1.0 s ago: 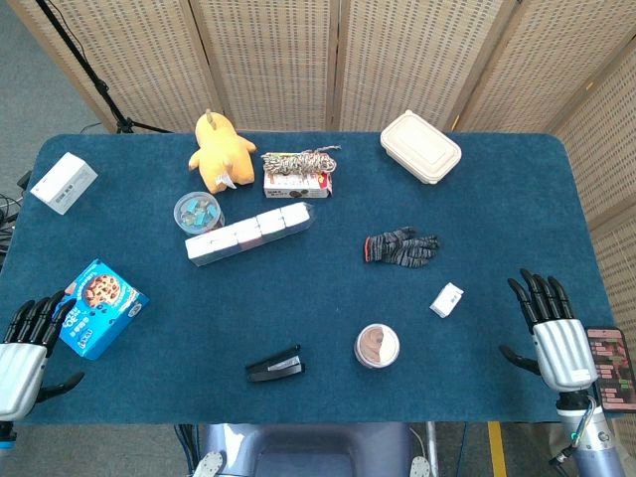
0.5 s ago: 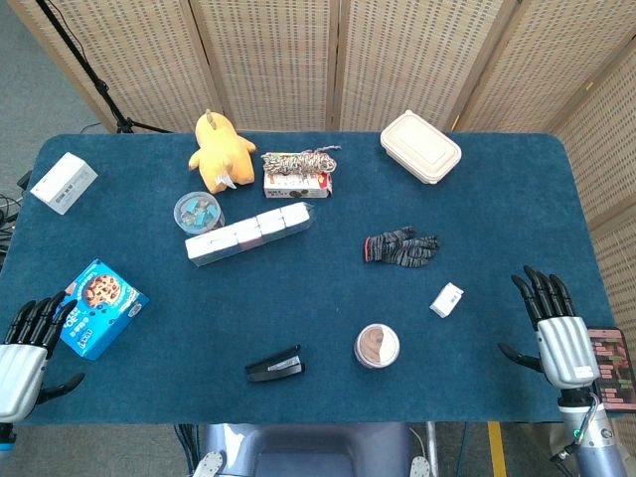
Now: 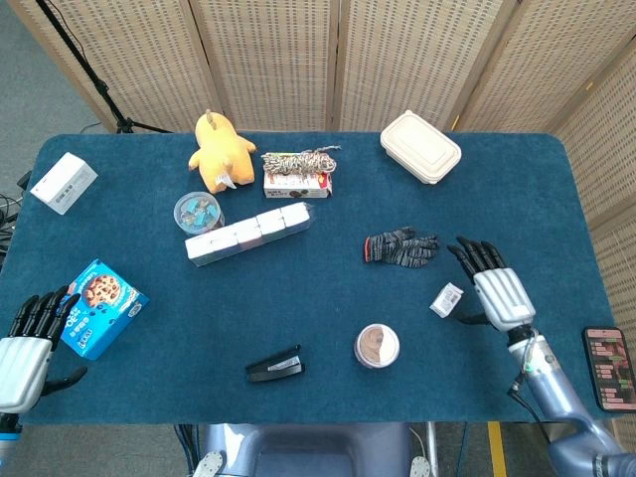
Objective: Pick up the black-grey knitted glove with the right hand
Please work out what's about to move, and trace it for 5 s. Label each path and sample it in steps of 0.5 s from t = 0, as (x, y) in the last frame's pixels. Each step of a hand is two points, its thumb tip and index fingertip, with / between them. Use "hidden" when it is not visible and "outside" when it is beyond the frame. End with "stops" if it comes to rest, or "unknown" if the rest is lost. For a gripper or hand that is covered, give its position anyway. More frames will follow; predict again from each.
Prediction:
black-grey knitted glove: (400, 247) (400, 247) (400, 247) (399, 248) (397, 251) (394, 256) (374, 268) (337, 288) (320, 296) (316, 303) (313, 308)
left robot hand: (86, 369)/(81, 294) (86, 361)/(78, 287) (89, 359)/(81, 285) (90, 358)/(84, 284) (95, 358)/(91, 284) (104, 360)/(105, 285) (141, 352)/(159, 281) (184, 358)/(220, 291) (199, 361)/(245, 295) (207, 359)/(256, 292) (225, 364)/(271, 298)
right robot hand: (458, 319)/(448, 246) (426, 278)/(416, 216) (412, 273)/(402, 222) (404, 265)/(394, 230) (401, 260)/(392, 237) (396, 258)/(392, 243) (376, 268)/(372, 256) (340, 286)/(335, 274) (324, 295)/(320, 283) (321, 302)/(317, 289) (316, 307)/(310, 295)

